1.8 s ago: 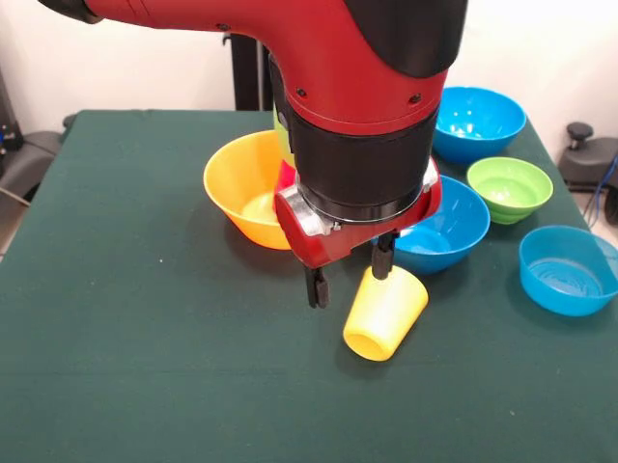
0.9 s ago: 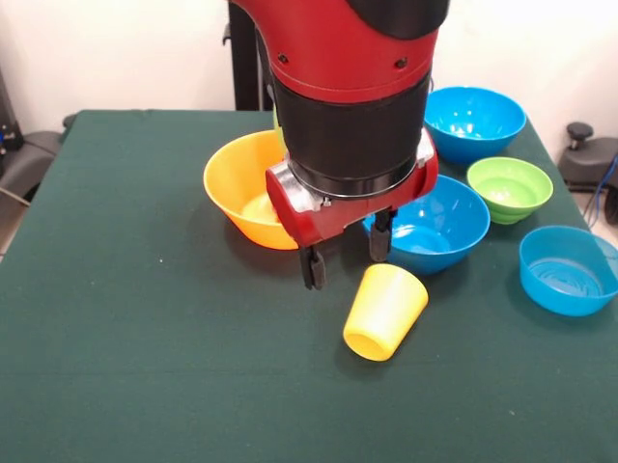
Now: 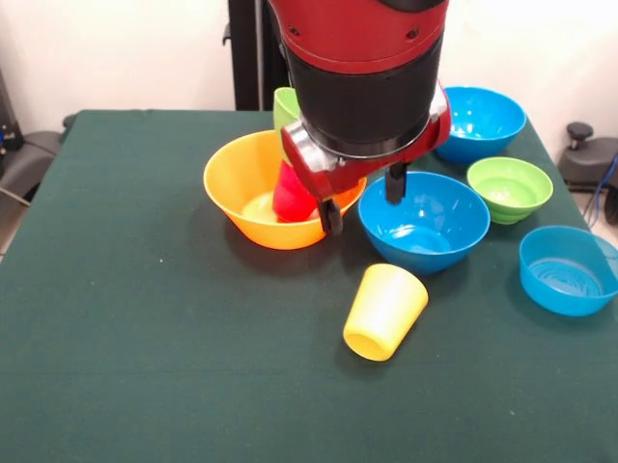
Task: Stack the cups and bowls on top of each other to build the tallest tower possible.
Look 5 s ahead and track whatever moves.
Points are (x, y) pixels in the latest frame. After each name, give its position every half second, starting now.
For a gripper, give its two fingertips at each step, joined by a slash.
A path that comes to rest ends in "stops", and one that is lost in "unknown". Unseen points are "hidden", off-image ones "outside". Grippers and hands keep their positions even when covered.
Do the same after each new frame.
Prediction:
gripper: (391, 205)/(346, 227) (379, 145)/(334, 166) (352, 118)/(305, 134) (332, 98)/(285, 111) (330, 76)/(283, 89) (308, 111)/(264, 121) (267, 175)/(225, 181) (272, 162)/(232, 168) (289, 130)/(249, 138) (306, 91)/(265, 101) (316, 75)/(274, 86)

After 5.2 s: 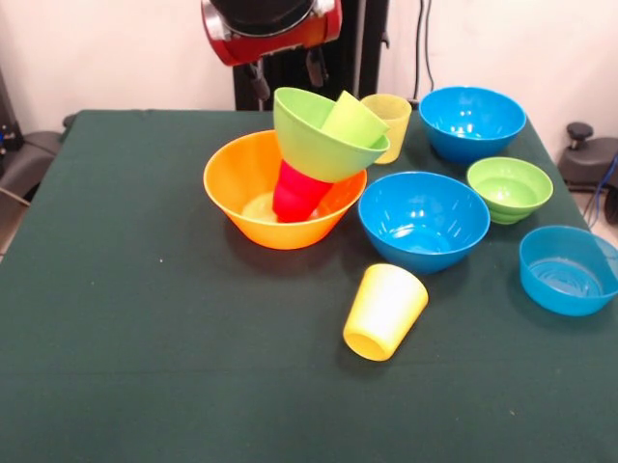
gripper: (316, 84)/(274, 94) (308, 137)/(267, 145) (313, 152)/(273, 160) (319, 149)/(279, 157) (332, 112)/(293, 122) (333, 100)/(294, 111) (289, 141)/(251, 149) (286, 186)/(251, 194) (304, 173)/(269, 185) (308, 107)/(273, 122) (313, 88)/(277, 104)

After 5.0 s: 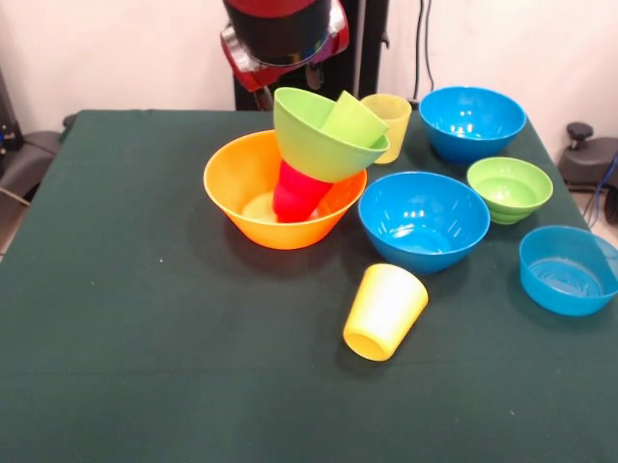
large green bowl: (328, 137) (328, 137) (328, 137) (328, 137) (328, 137) (330, 138) (331, 141) (321, 149) (299, 157) (302, 158) (310, 155)
green cup: (348, 128) (348, 128) (348, 128) (347, 128) (348, 130) (355, 139) (354, 150) (338, 167) (312, 182) (313, 184) (326, 179)
red cup: (300, 189) (300, 189) (300, 189) (300, 189) (299, 189) (298, 189) (295, 186) (294, 184) hidden (288, 190) (289, 188)
gripper: (312, 88)/(276, 104) (334, 94)/(299, 111) (336, 117)/(304, 134) (335, 139)/(306, 155) (341, 142)/(313, 158) (337, 155)/(309, 170) (316, 158)/(287, 173) (273, 159)/(243, 174) (257, 146)/(228, 163) (268, 117)/(240, 136) (303, 106)/(273, 127)

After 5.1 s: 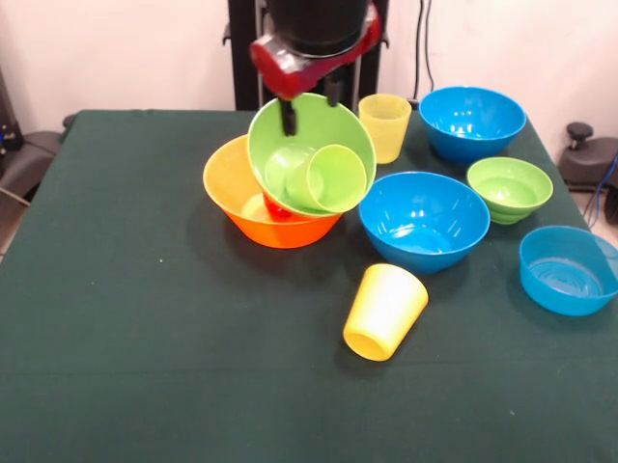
gripper: (326, 106)/(295, 128) (393, 107)/(354, 126) (410, 106)/(365, 124) (410, 135)/(363, 152) (417, 143)/(370, 160) (418, 144)/(371, 160) (392, 176)/(347, 190) (383, 225)/(340, 237) (401, 236)/(362, 249) (401, 212)/(365, 228) (401, 220)/(368, 238)

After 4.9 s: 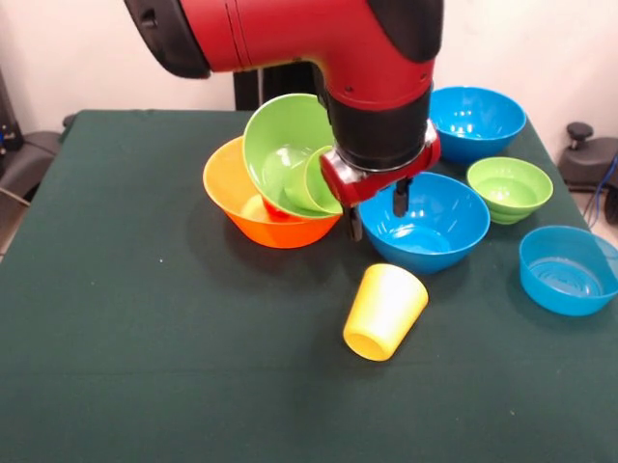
gripper: (400, 218)/(367, 235) (394, 227)/(363, 245) (378, 240)/(347, 257) (372, 264)/(341, 280) (377, 267)/(346, 284) (380, 266)/(349, 283) (388, 265)/(357, 281) (399, 268)/(367, 285) (410, 267)/(378, 284) (422, 231)/(391, 250) (415, 223)/(385, 242)

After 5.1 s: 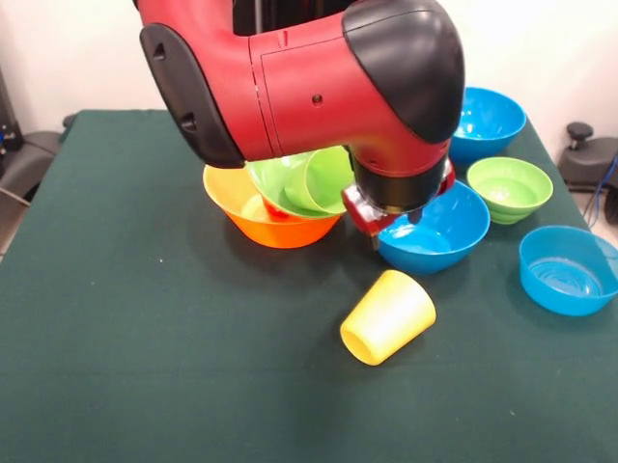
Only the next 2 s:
glossy blue bowl: (424, 222) (424, 222) (424, 222) (428, 206) (426, 201)
gripper: (412, 228)/(381, 246) (396, 268)/(366, 286) (400, 272)/(371, 289) (398, 238)/(370, 256) (405, 214)/(377, 234)

